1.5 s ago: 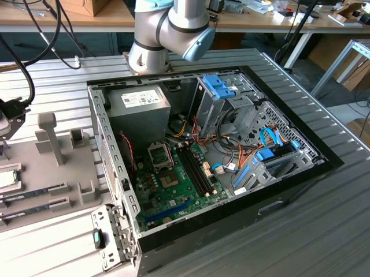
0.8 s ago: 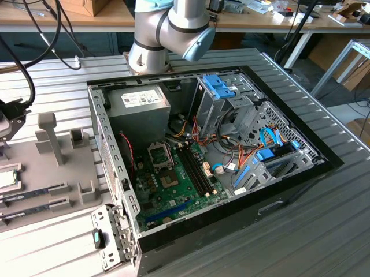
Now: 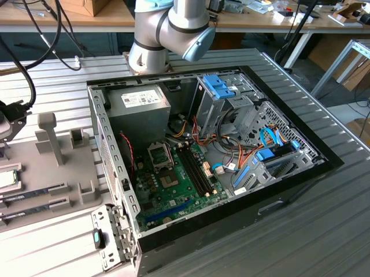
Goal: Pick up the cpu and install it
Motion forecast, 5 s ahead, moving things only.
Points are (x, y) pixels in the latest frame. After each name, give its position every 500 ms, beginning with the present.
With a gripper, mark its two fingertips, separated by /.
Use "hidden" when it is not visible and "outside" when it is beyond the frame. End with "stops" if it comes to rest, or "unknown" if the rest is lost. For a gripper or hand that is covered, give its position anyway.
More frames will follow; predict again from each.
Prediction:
gripper: (1, 153)/(0, 153) (1, 154)/(1, 154) (2, 155)/(1, 155) (2, 155)/(2, 155) (3, 156)/(2, 156) (3, 157)/(3, 157) (4, 157)/(3, 157) (4, 158)/(4, 158) (4, 158)/(4, 158) stops

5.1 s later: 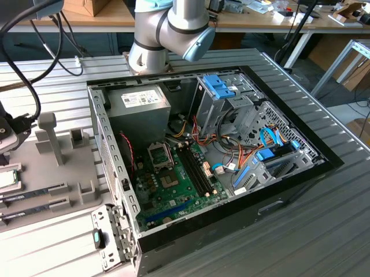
gripper: (6, 161)/(6, 161) (7, 161)/(6, 161) (7, 162)/(7, 162) (7, 163)/(7, 163) (5, 165)/(5, 165) (5, 166)/(5, 166) (6, 167)/(6, 167) (7, 169)/(7, 169) stops

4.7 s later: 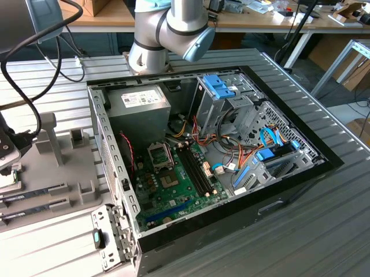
gripper: (8, 171)/(8, 171) (7, 171)/(6, 171) (6, 172)/(5, 172) (6, 172)/(5, 172) (6, 172)/(4, 172) (14, 170)/outside (20, 169)/outside (19, 169)/outside (16, 170)/outside stops

